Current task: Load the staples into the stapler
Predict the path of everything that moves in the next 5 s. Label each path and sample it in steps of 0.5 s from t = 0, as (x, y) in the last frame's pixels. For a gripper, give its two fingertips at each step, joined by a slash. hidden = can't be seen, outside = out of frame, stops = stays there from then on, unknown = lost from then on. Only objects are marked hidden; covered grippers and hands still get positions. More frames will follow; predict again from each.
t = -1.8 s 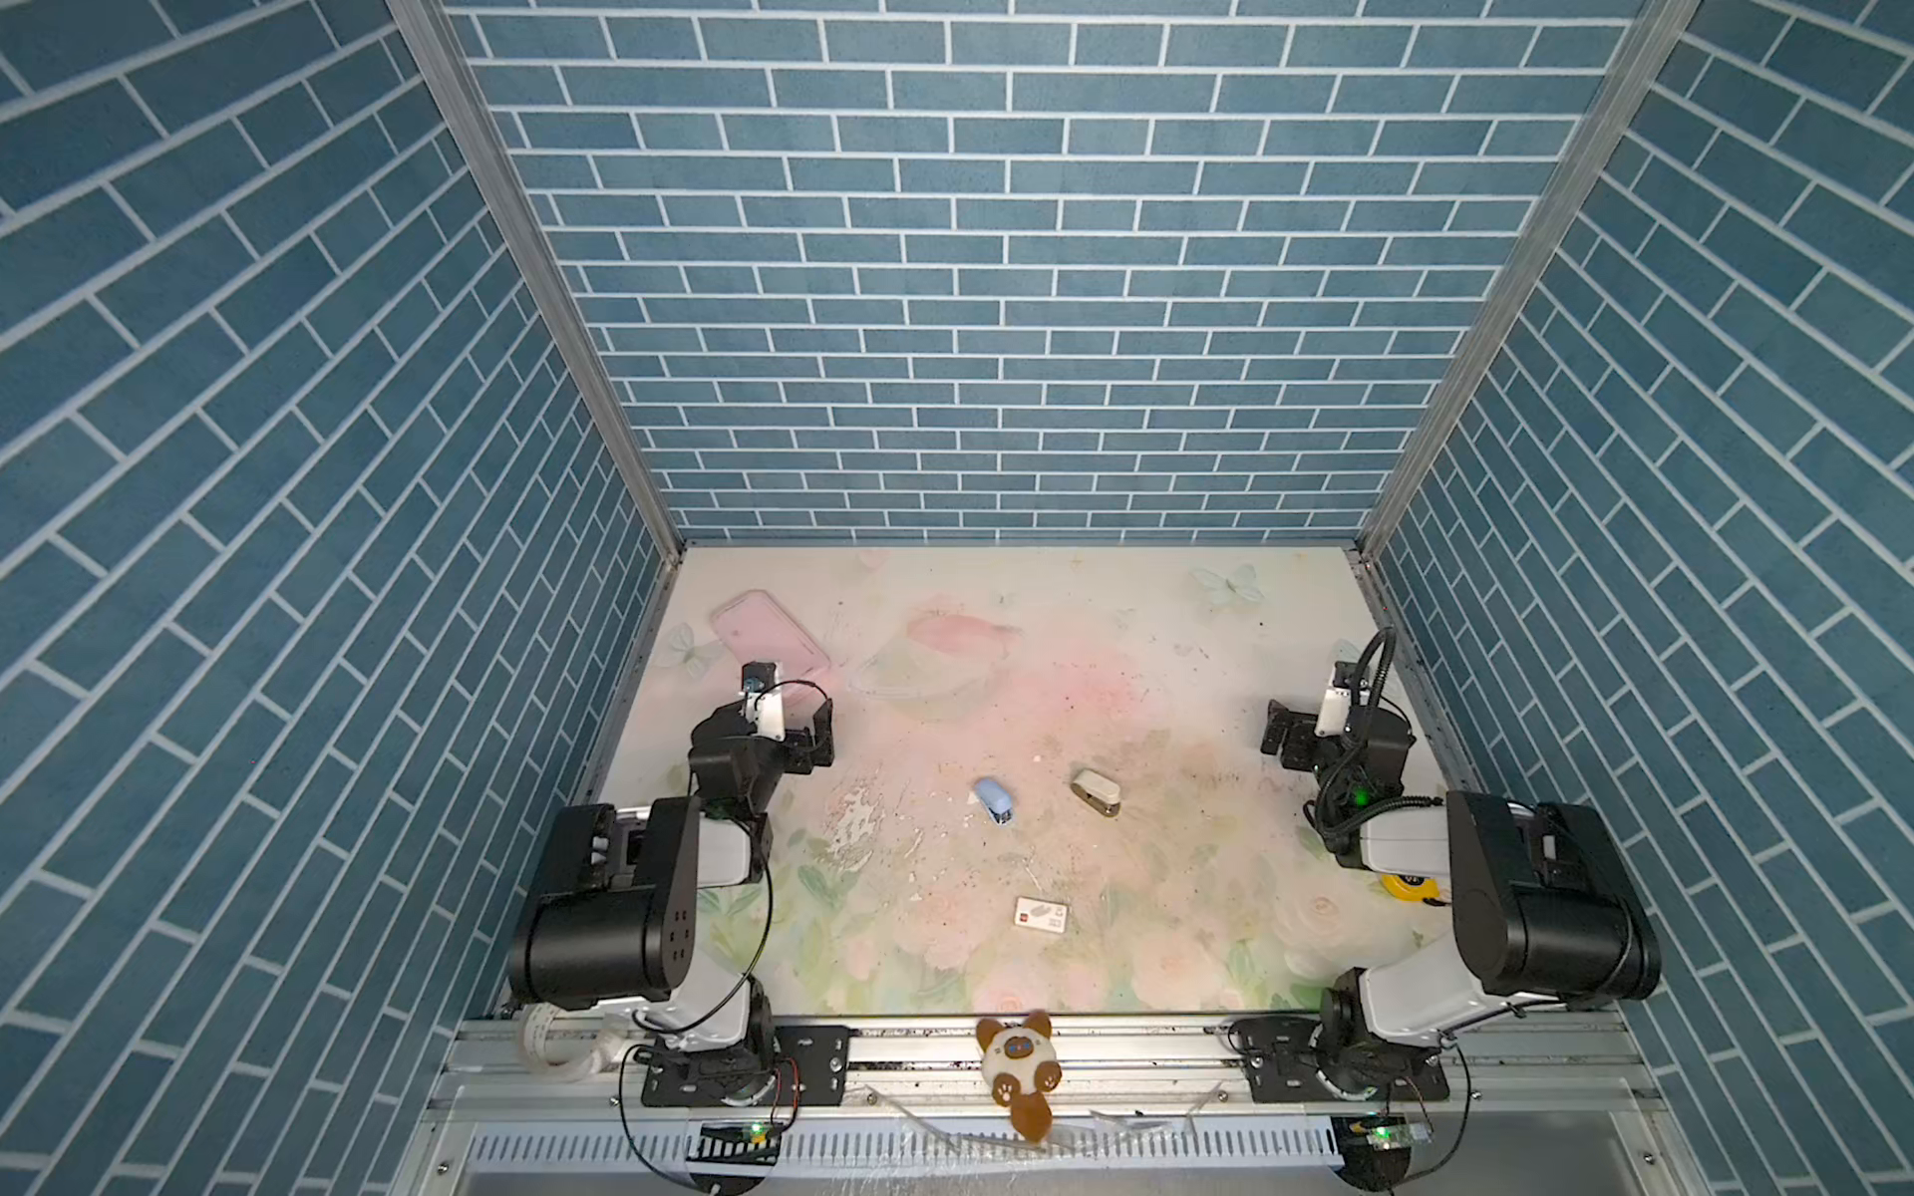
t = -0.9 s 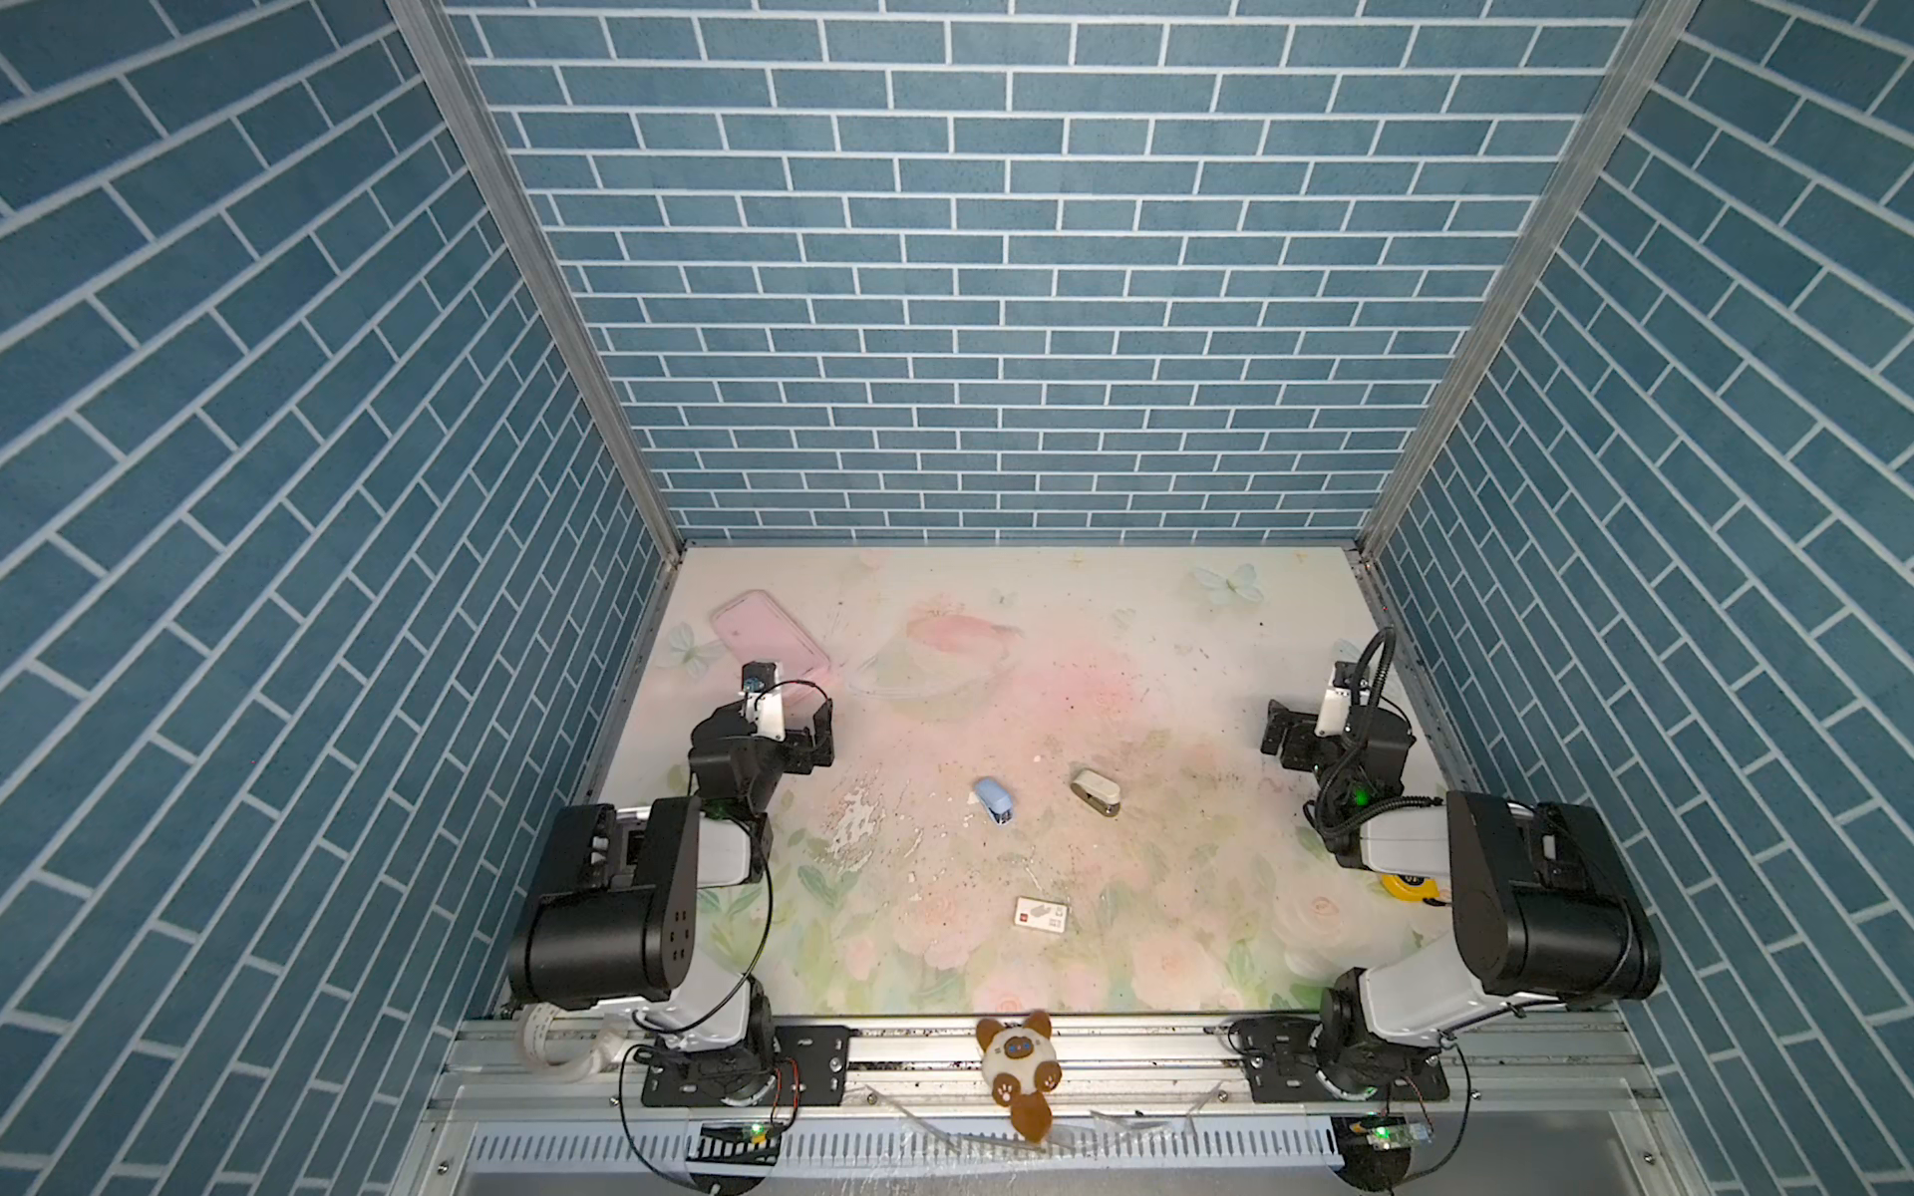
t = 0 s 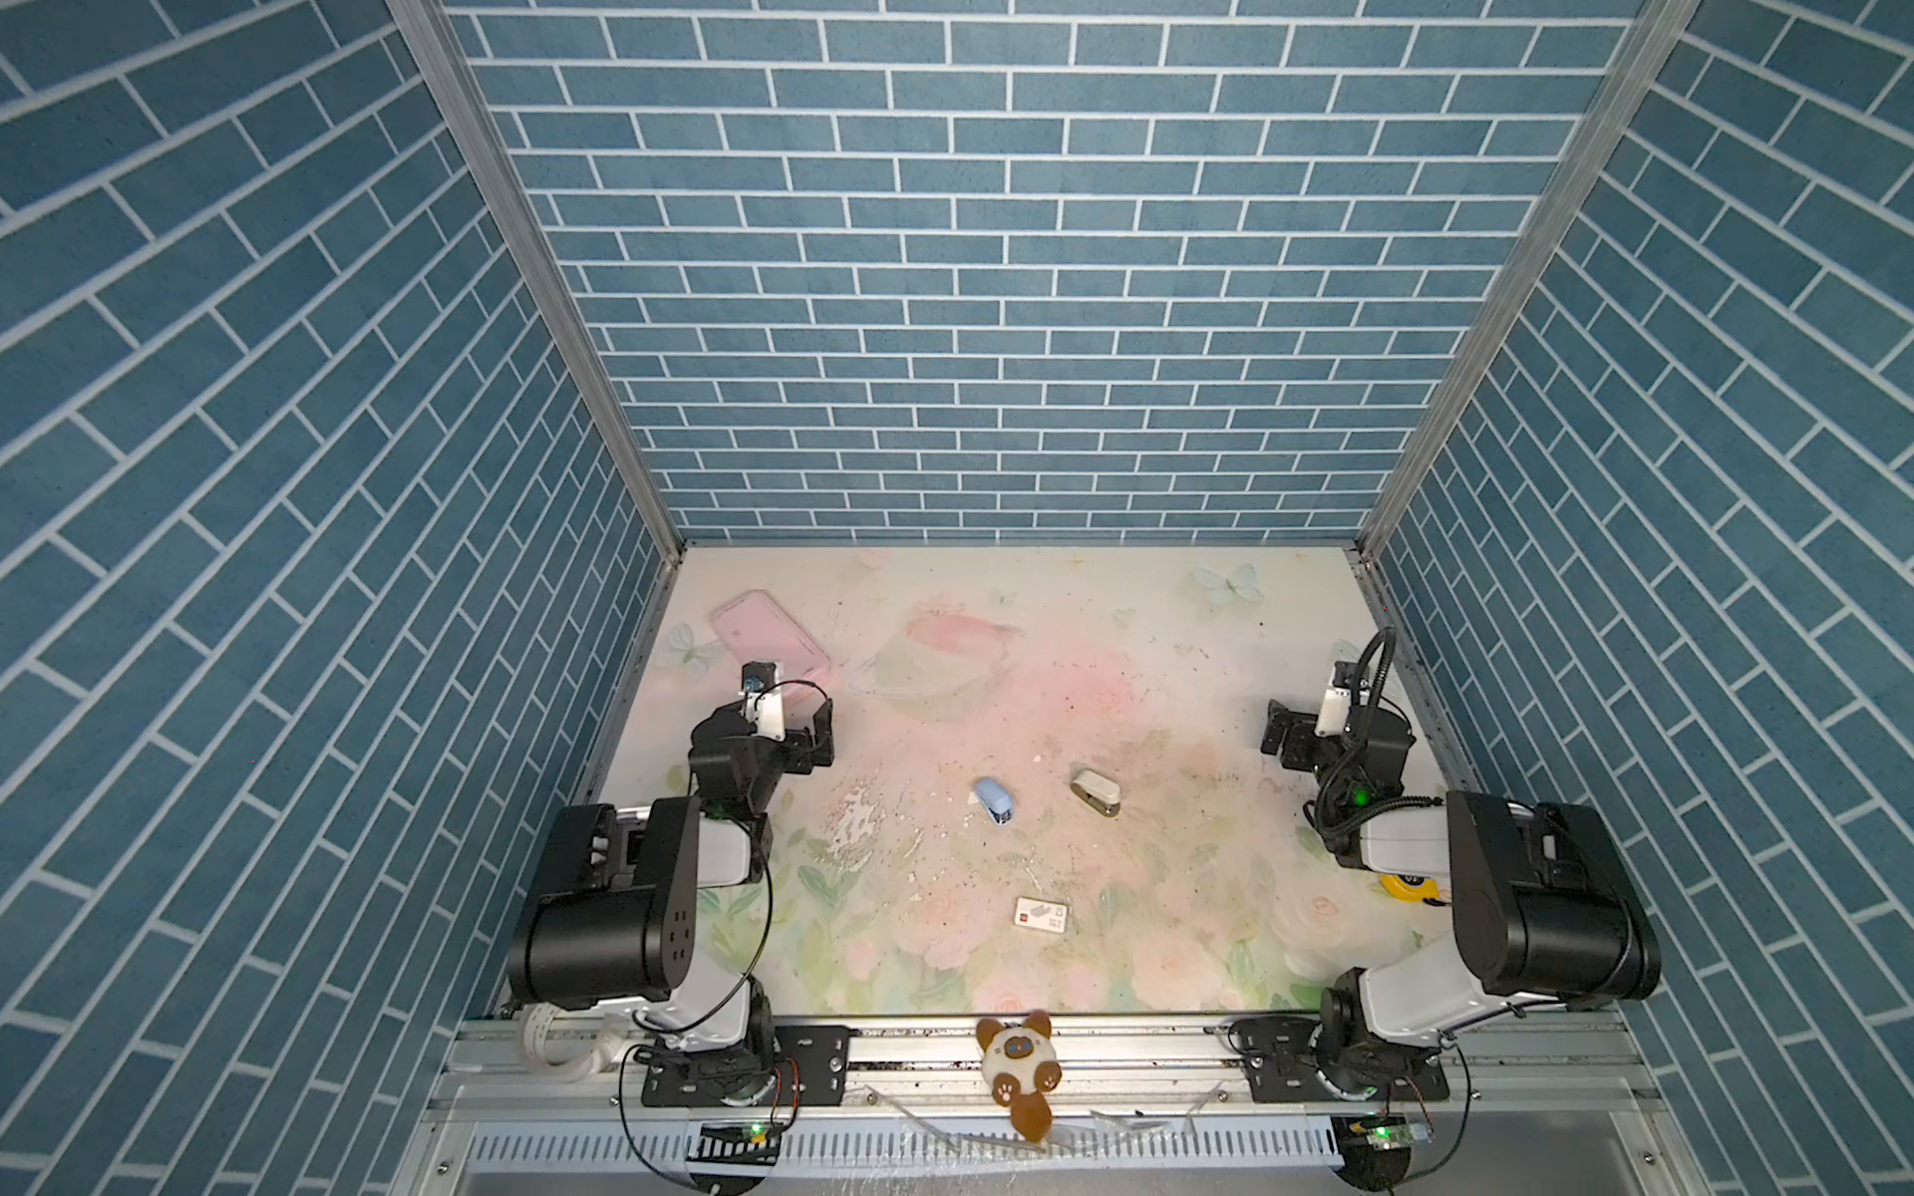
robot's left gripper: (758, 698)/(829, 704) (759, 698)/(829, 704) (771, 695)/(839, 705) (807, 646)/(869, 674) (933, 655)/(973, 714) (1009, 747)/(1023, 820) (1030, 861)/(1031, 936) (1044, 876)/(1044, 938) (1049, 893)/(1047, 935) (1054, 908)/(1052, 935) (1084, 890)/(1083, 914)
robot's right gripper: (1271, 704)/(1342, 713) (1271, 704)/(1342, 713) (1277, 699)/(1347, 709) (1270, 675)/(1334, 685) (1205, 679)/(1261, 696) (1198, 718)/(1238, 737) (1213, 748)/(1246, 770) (1221, 740)/(1252, 767) (1233, 740)/(1262, 769) stops

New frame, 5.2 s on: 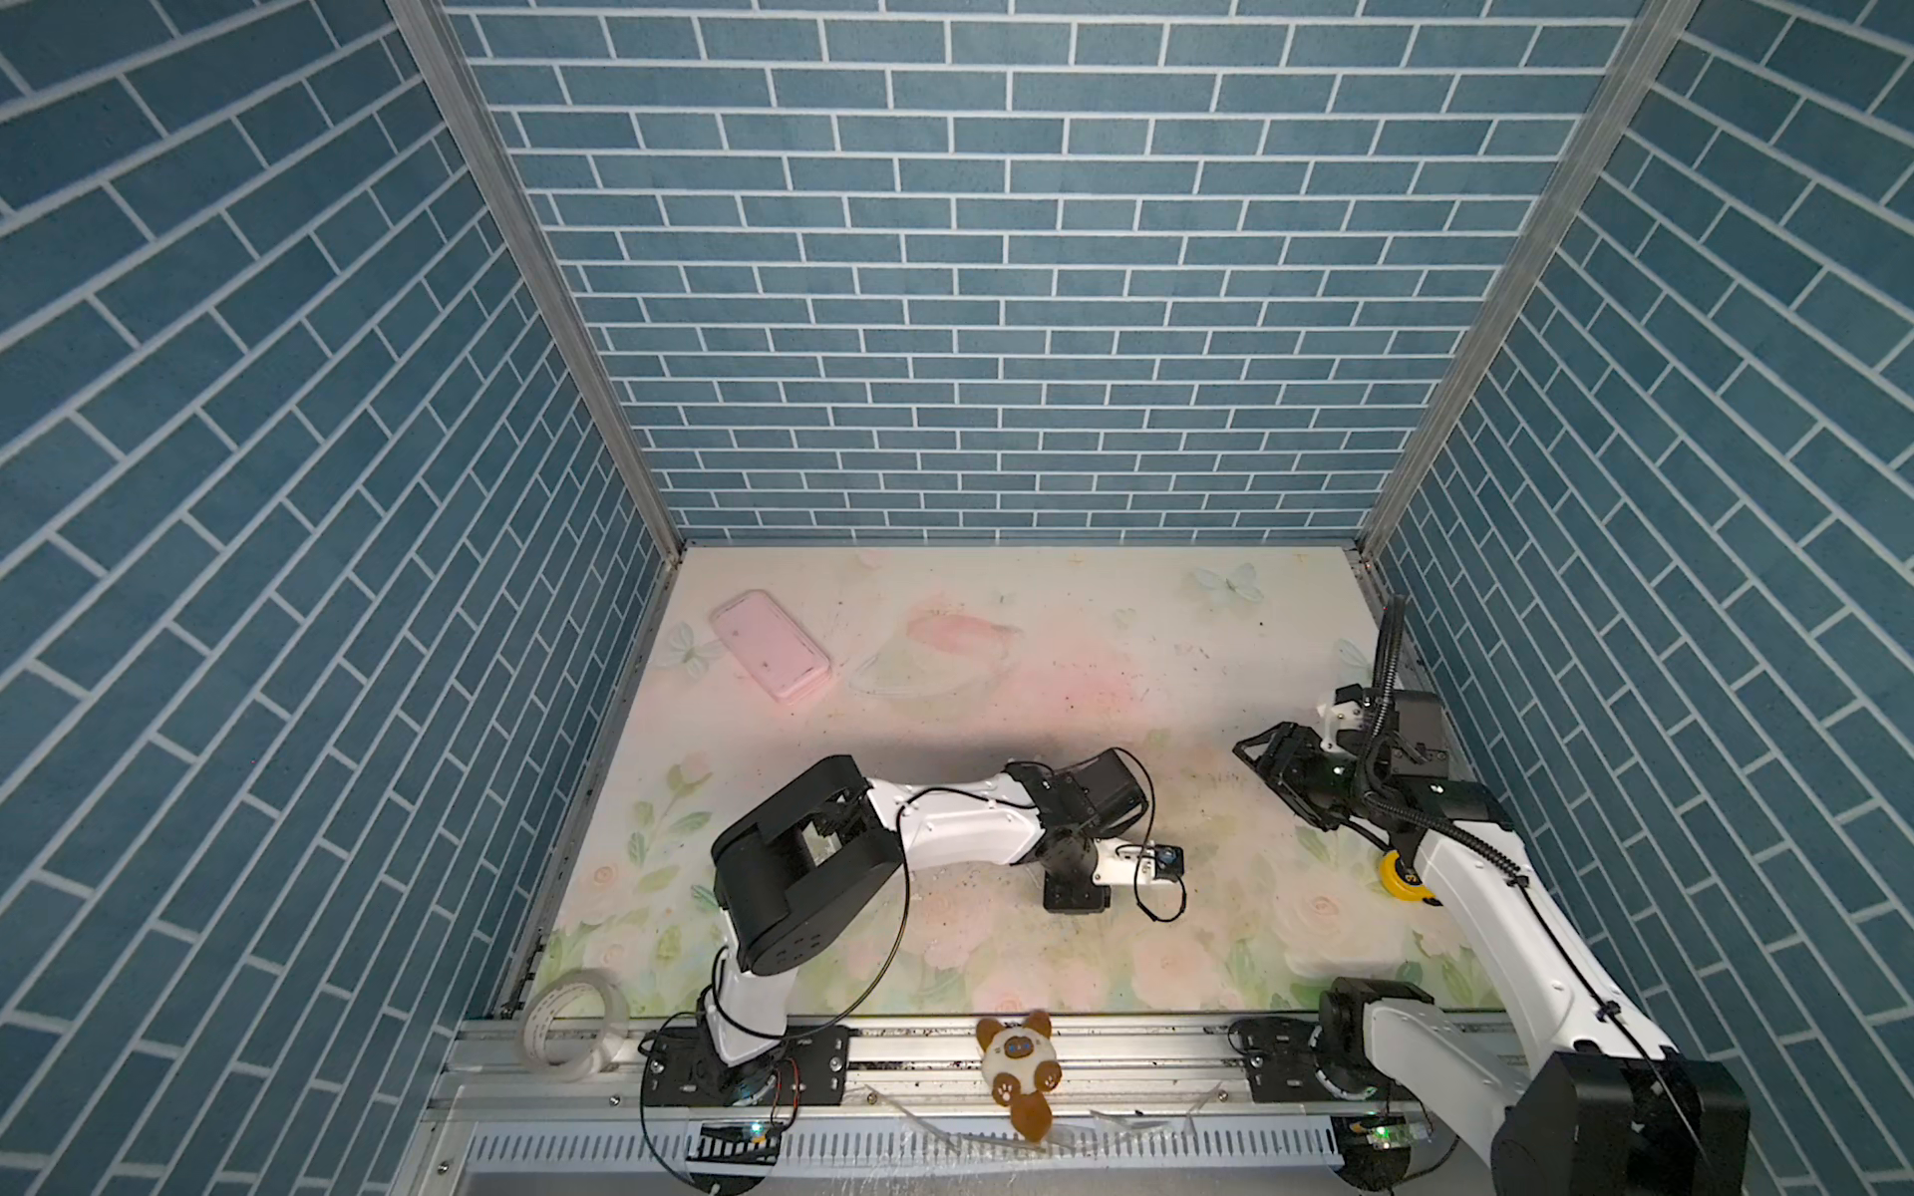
robot's right gripper: (1238, 748)/(1267, 777) (1214, 789)/(1239, 816) (1170, 831)/(1191, 852) (1142, 856)/(1160, 874) (1127, 866)/(1143, 883) (1113, 878)/(1127, 893) (1103, 878)/(1116, 892) (1099, 880)/(1111, 893) stops

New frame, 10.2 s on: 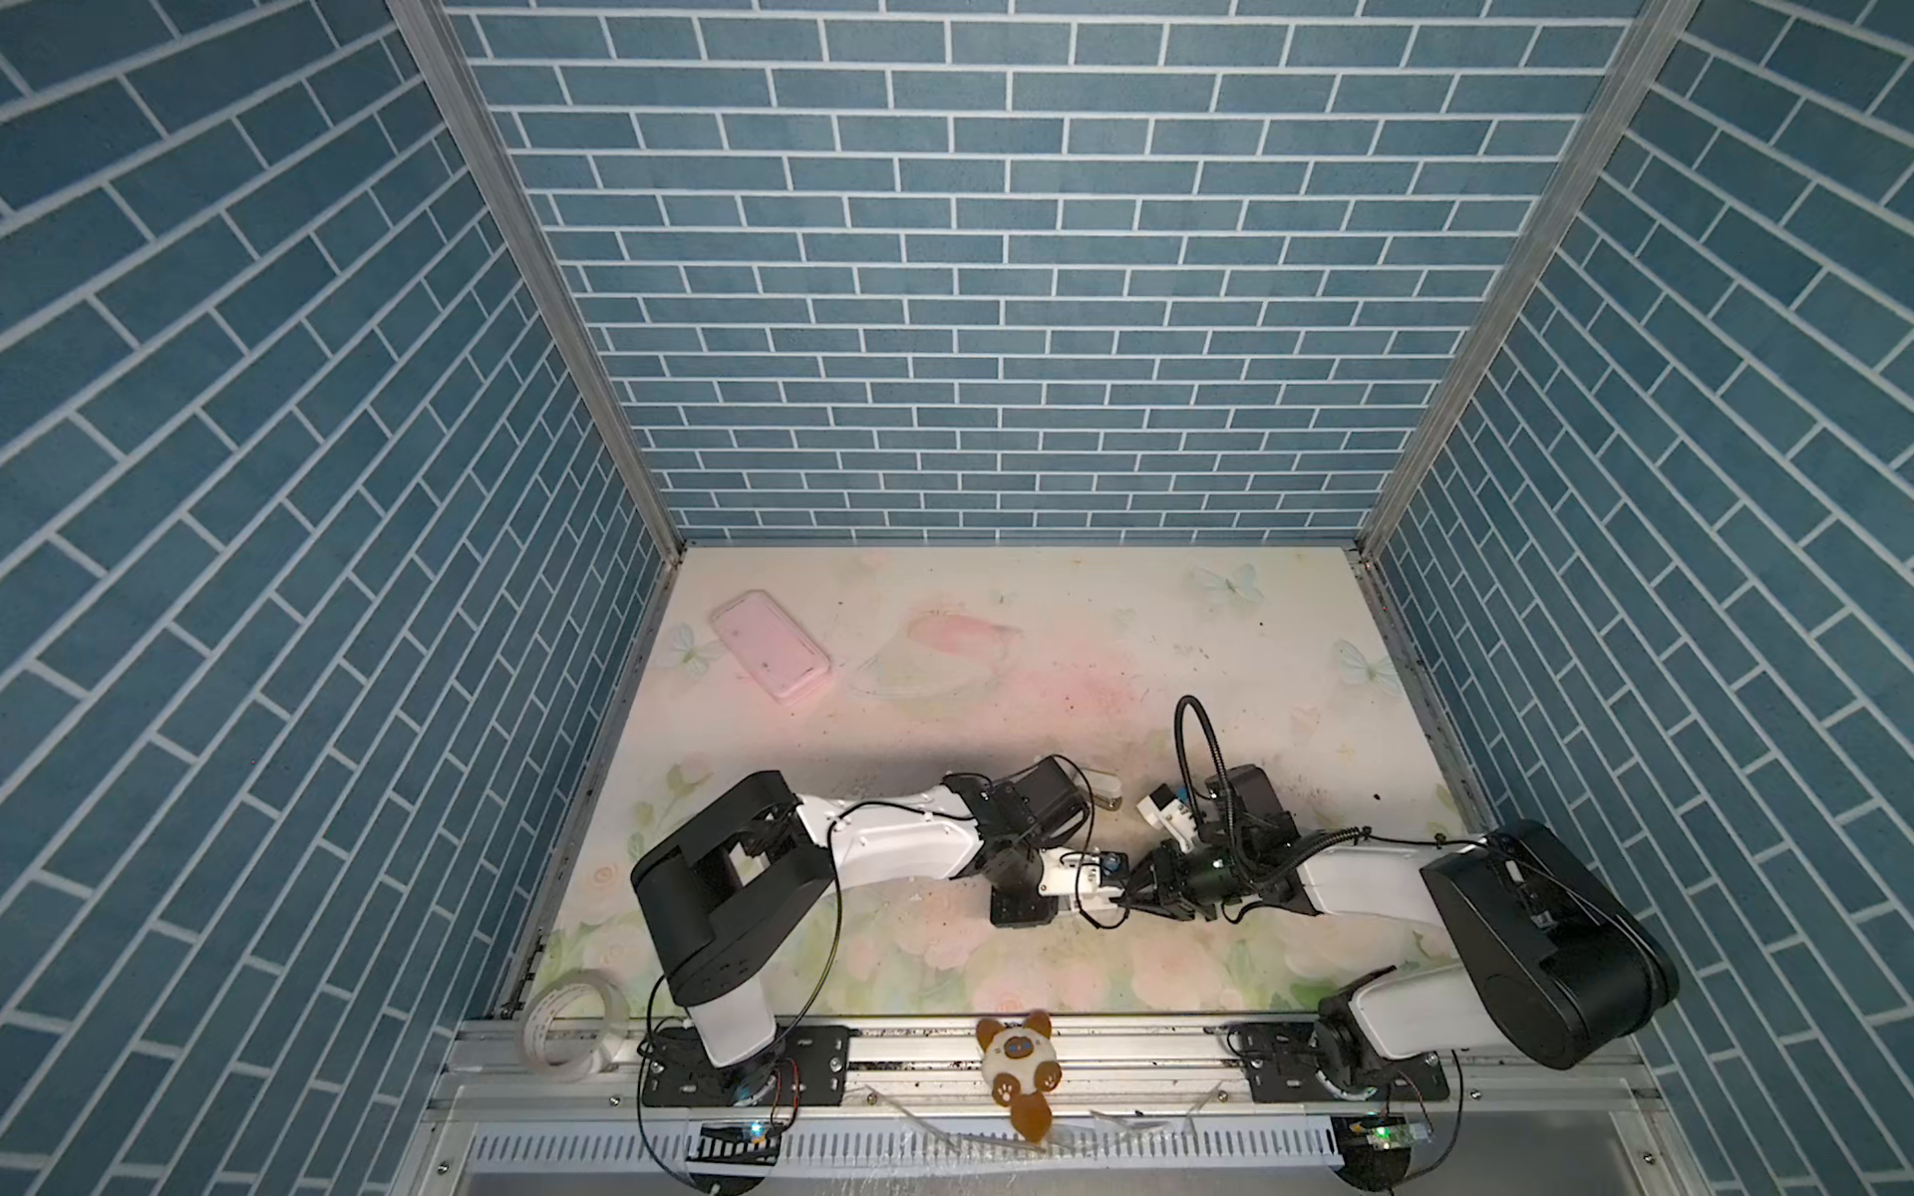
robot's left gripper: (1048, 894)/(1048, 916) (1049, 894)/(1049, 915) (1048, 894)/(1048, 916) (1048, 894)/(1048, 916) (1054, 883)/(1054, 918) (1058, 845)/(1062, 893) (995, 698)/(1020, 738) (966, 704)/(988, 742) (995, 761)/(995, 807) (1003, 773)/(990, 821) (1000, 797)/(991, 823)
robot's right gripper: (1110, 898)/(1116, 902) (1110, 897)/(1112, 899) (1117, 897)/(1117, 897) (1146, 891)/(1146, 891) (1157, 896)/(1169, 903) (1180, 849)/(1193, 855) (1153, 861)/(1165, 862) (1114, 855)/(1126, 854) (1170, 774)/(1182, 779) (1182, 770)/(1193, 776) (1185, 771)/(1195, 777)

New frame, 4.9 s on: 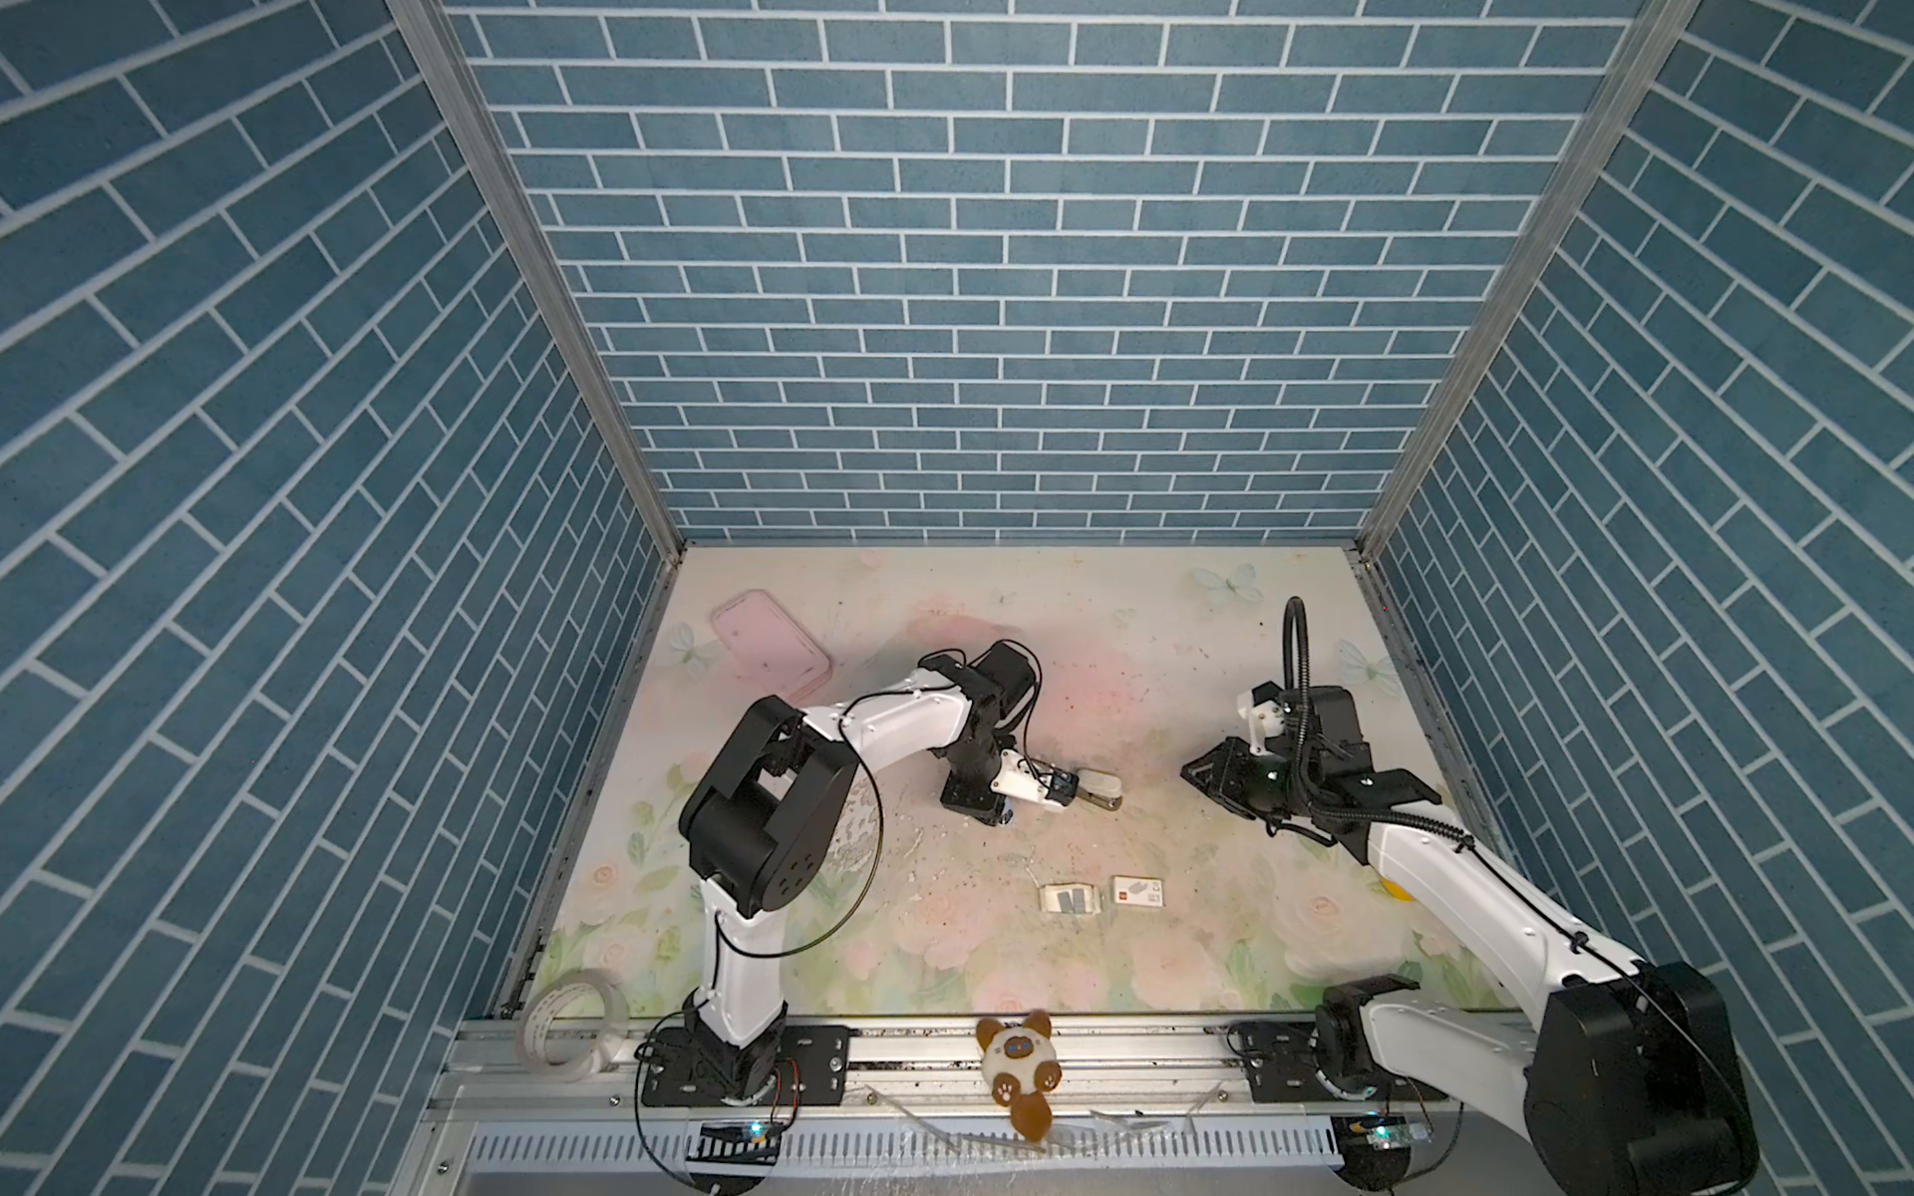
small blue stapler: (993, 798) (993, 801) hidden hidden (1032, 750) (1046, 745) (1059, 742) stops
robot's left gripper: (1000, 796)/(990, 825) (1002, 790)/(995, 822) (1005, 799)/(1001, 818) (1007, 790)/(1005, 809) (1031, 740)/(1034, 761) (1045, 736)/(1048, 757) (1062, 735)/(1066, 755) (1068, 725)/(1072, 746) (1077, 712)/(1083, 732) (1087, 701)/(1094, 721) (1090, 692)/(1098, 711)
robot's right gripper: (1184, 771)/(1194, 777) (1182, 771)/(1192, 777) (1178, 775)/(1187, 781) (1166, 766)/(1175, 771) (1110, 751)/(1118, 756) (1078, 739)/(1086, 744) (1074, 748)/(1080, 753) stops

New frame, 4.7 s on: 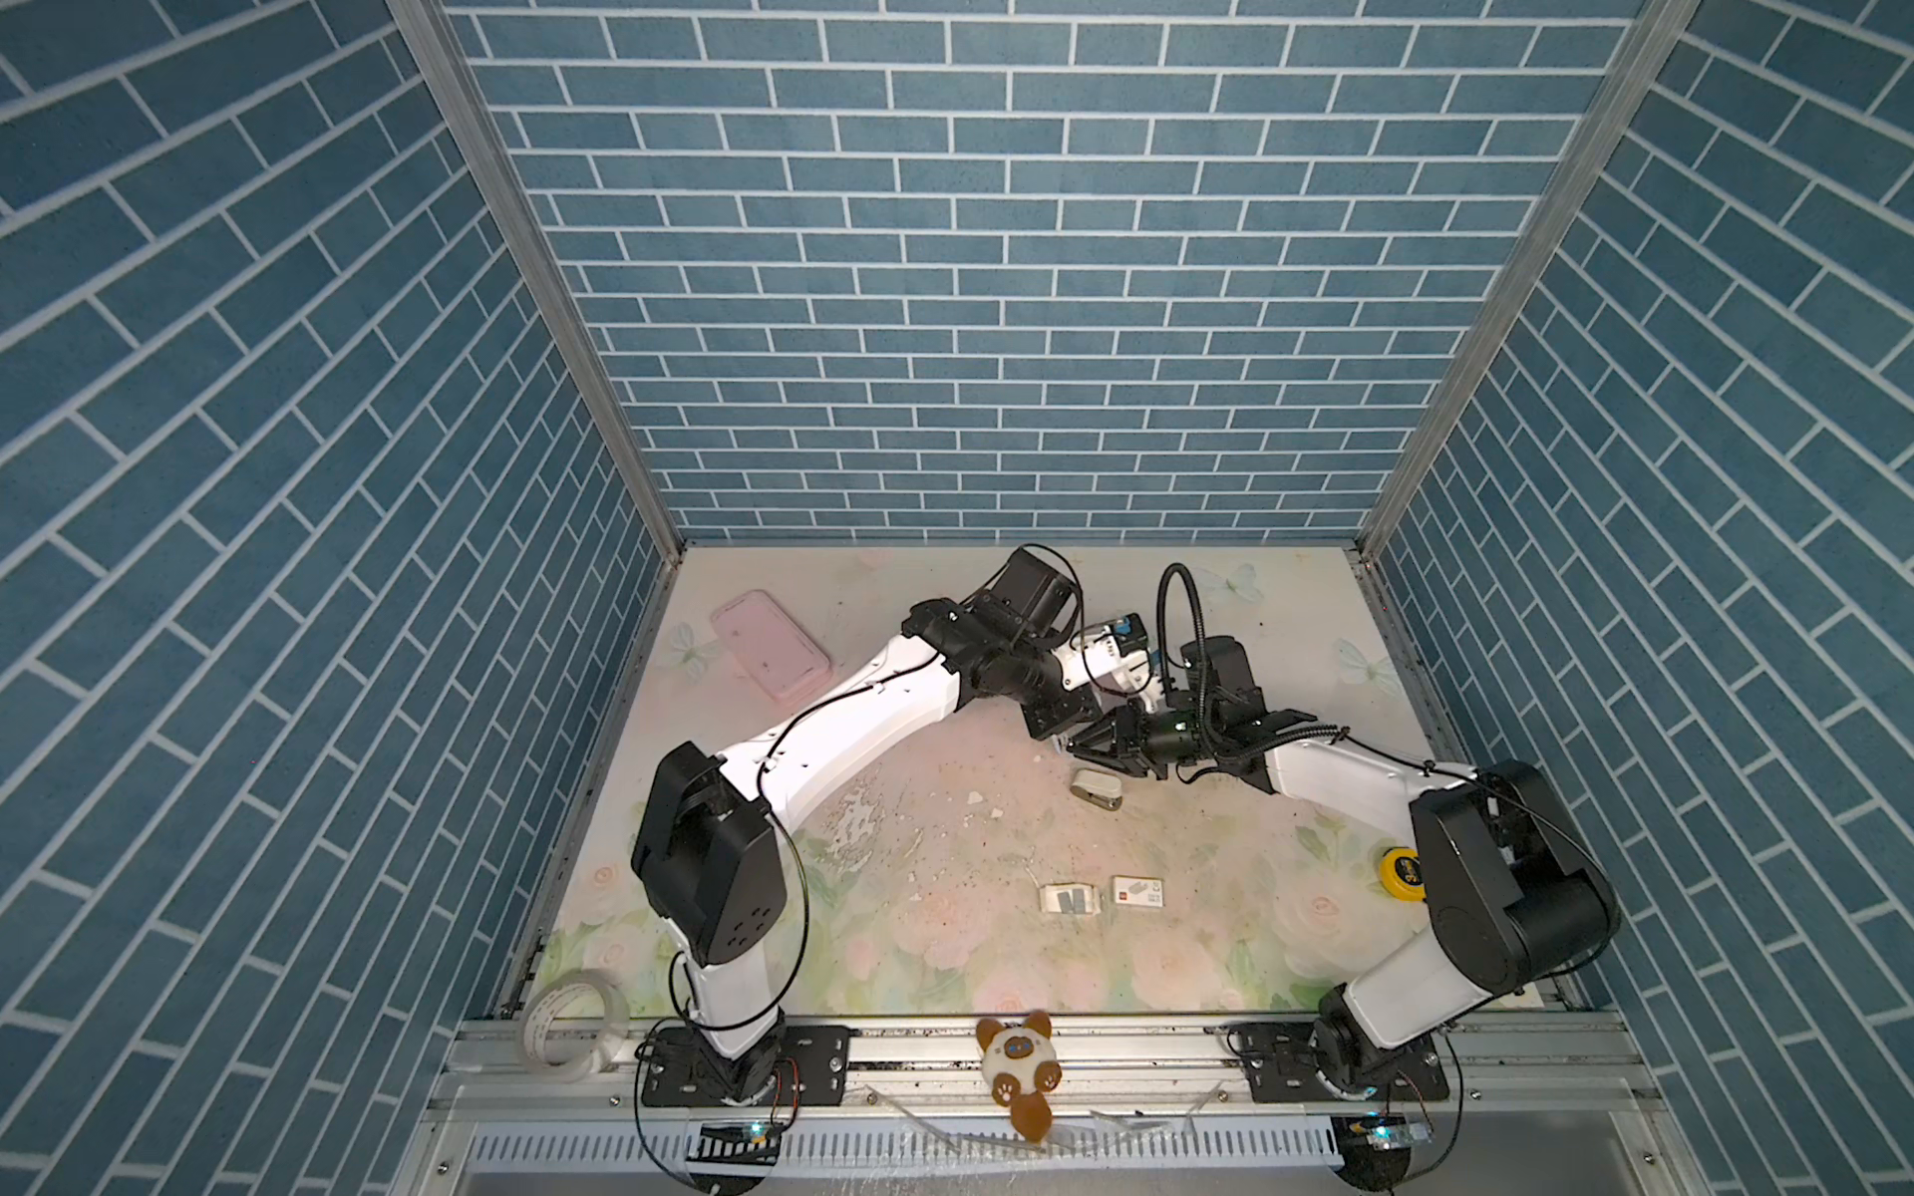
small blue stapler: (1062, 733) (1059, 727) (1071, 724) (1083, 724) (1088, 724) (1092, 723) (1094, 721) (1108, 726) (1130, 735) (1156, 752) (1185, 780)
robot's left gripper: (1090, 696)/(1097, 715) (1084, 688)/(1092, 706) (1088, 681)/(1094, 694) (1105, 690)/(1110, 700) (1114, 691)/(1118, 699) (1112, 682)/(1117, 688) (1116, 678)/(1120, 684) (1113, 677)/(1123, 693) (1044, 628)/(1067, 650) (990, 637)/(1021, 671) (984, 645)/(1013, 680)
robot's right gripper: (1066, 746)/(1071, 751) (1074, 756)/(1083, 762) (1085, 745)/(1092, 746) (1084, 723)/(1088, 721) (1081, 716)/(1083, 713) (1079, 710)/(1080, 708) (1077, 706)/(1078, 704) (1074, 706)/(1075, 705) (1098, 710)/(1103, 712) (1135, 750)/(1147, 751) (1169, 767)/(1183, 767)

